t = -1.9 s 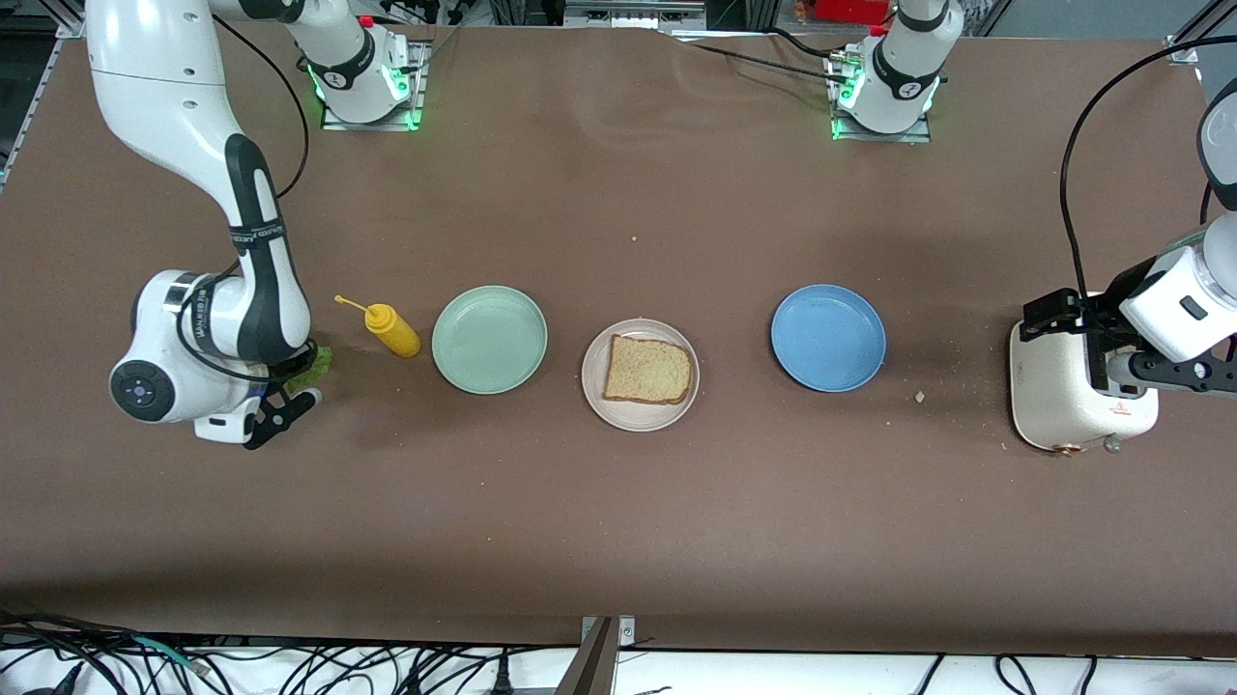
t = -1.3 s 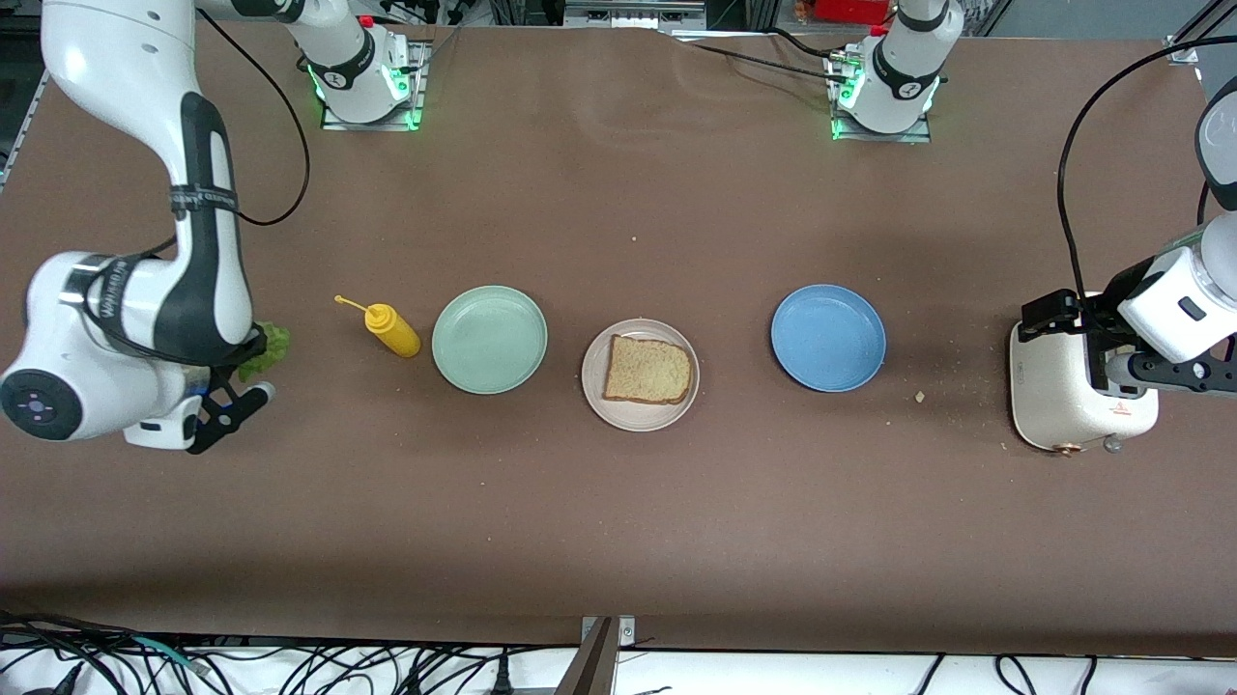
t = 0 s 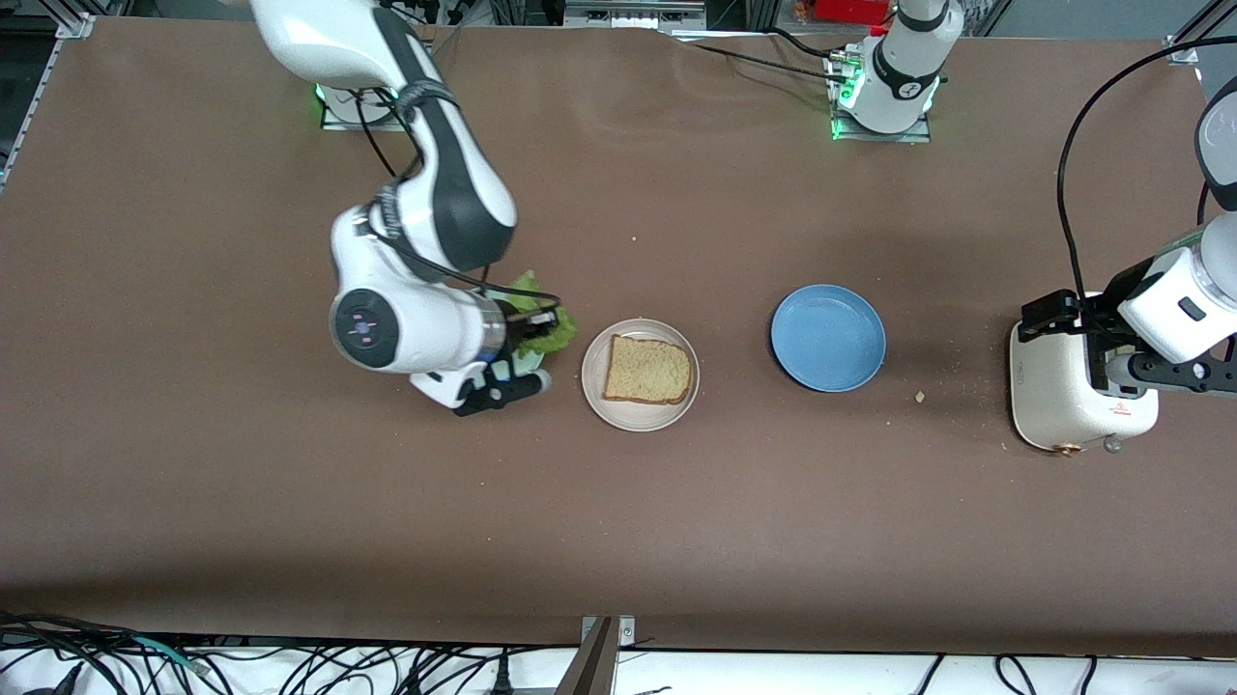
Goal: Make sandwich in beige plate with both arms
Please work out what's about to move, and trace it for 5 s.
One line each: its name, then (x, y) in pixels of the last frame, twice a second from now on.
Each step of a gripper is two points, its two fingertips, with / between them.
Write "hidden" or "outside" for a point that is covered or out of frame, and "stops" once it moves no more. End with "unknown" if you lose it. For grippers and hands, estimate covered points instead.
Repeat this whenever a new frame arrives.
green lettuce leaf: (535, 320) (608, 345) (638, 361) (644, 375) stops
slice of bread: hidden hidden hidden hidden hidden (1133, 340) (1136, 340) (1138, 340) (1143, 340) (1152, 334) (1110, 322)
robot's left gripper: (1023, 333)/(1096, 342) (1023, 333)/(1096, 342) (1024, 333)/(1096, 342) (1024, 333)/(1096, 342) (1043, 336)/(1117, 342) (1117, 349)/(1194, 357) (1129, 352)/(1201, 361) (1129, 347)/(1195, 354) (1147, 348)/(1166, 350) (1177, 343)/(1184, 343) (1152, 320)/(1160, 322)
robot's right gripper: (537, 331)/(544, 329) (614, 357)/(620, 356) (636, 371)/(643, 370) (622, 380)/(660, 372) (552, 378)/(606, 366) (427, 355)/(494, 347) (288, 307)/(362, 311) (135, 266)/(209, 277) (91, 228)/(168, 239) (90, 215)/(162, 224) (75, 218)/(150, 229)

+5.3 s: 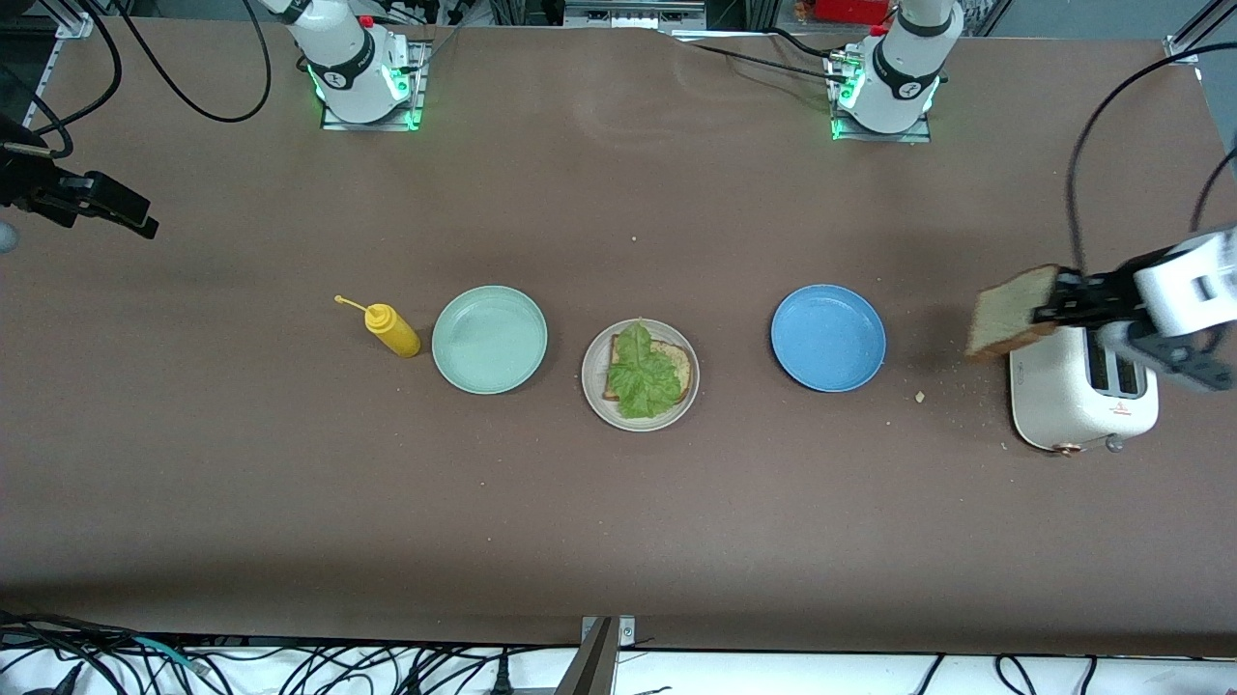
slice of bread: (1017, 313) (883, 319) (749, 324) (648, 333) (632, 346) (630, 359) stops
robot's left gripper: (1038, 317)/(1044, 320) (807, 320)/(811, 323) (726, 333)/(730, 335) (656, 343)/(660, 344) (639, 356)/(643, 357) (642, 368)/(646, 369) (650, 381)/(670, 384) (657, 393)/(696, 397) (703, 426)/(742, 426) (813, 434)/(859, 437) (923, 401)/(981, 408)

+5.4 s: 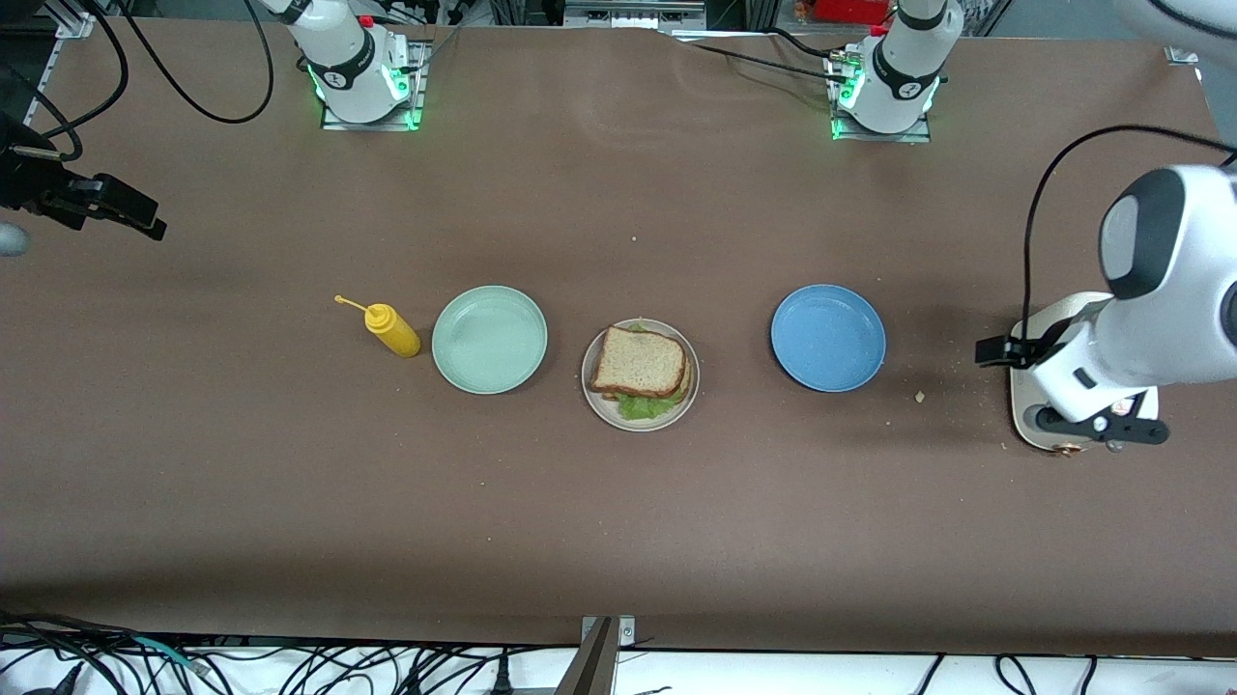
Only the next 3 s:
robot's left gripper: (984, 359)/(1054, 367) (1052, 283)/(1134, 288) (1055, 224)/(1139, 229) (1060, 217)/(1144, 219) (1068, 222)/(1153, 225) stops

